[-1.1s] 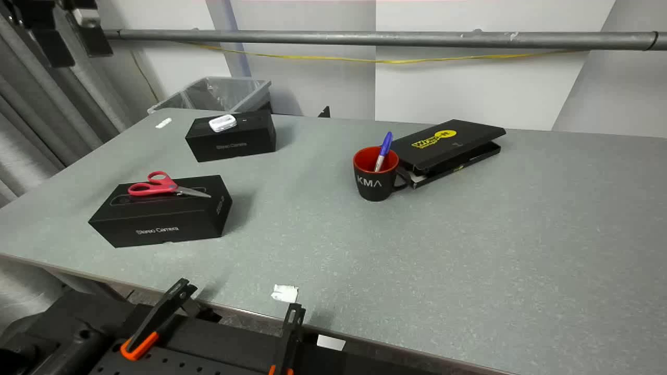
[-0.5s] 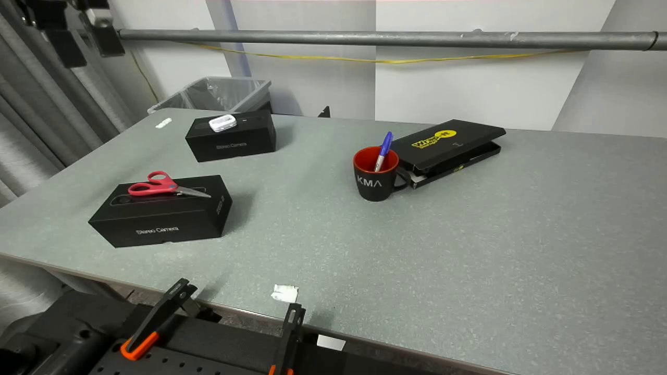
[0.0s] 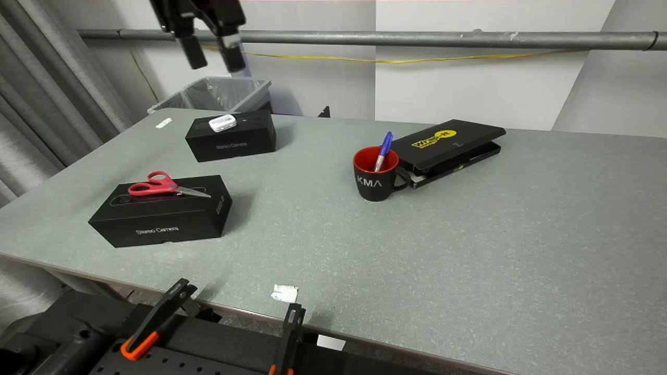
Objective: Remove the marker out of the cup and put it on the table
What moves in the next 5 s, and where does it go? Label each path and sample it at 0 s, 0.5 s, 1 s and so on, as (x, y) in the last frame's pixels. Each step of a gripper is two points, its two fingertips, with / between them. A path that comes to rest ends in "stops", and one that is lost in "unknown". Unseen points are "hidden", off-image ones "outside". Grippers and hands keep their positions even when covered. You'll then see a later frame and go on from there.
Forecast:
white marker with blue cap: (379, 161) (379, 161) (379, 161) (379, 161) (379, 161) (379, 161) (379, 161) (379, 162) (377, 162) (377, 151) (370, 123)
gripper: (238, 68)/(204, 66) (300, 78)/(267, 69) (306, 86)/(273, 77) (350, 114)/(320, 99) (368, 122)/(339, 106) (391, 124)/(358, 112) (400, 137)/(366, 126) (399, 139)/(368, 129) (389, 145)/(377, 140) (399, 133)/(395, 131) (383, 95)/(378, 93)

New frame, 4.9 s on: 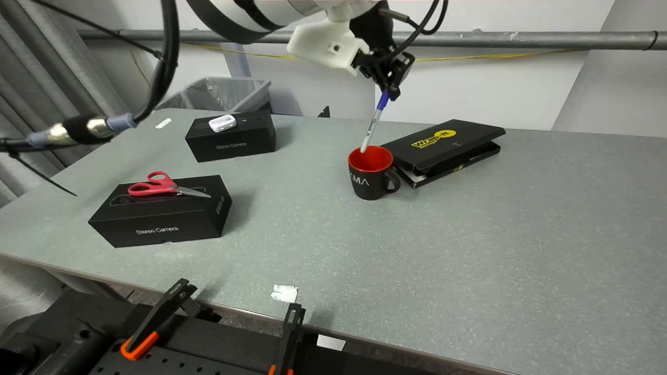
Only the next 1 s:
white marker with blue cap: (375, 120) (339, 143) (303, 166)
gripper: (394, 96)/(388, 94) (299, 128)/(295, 126) (293, 155)/(289, 153)

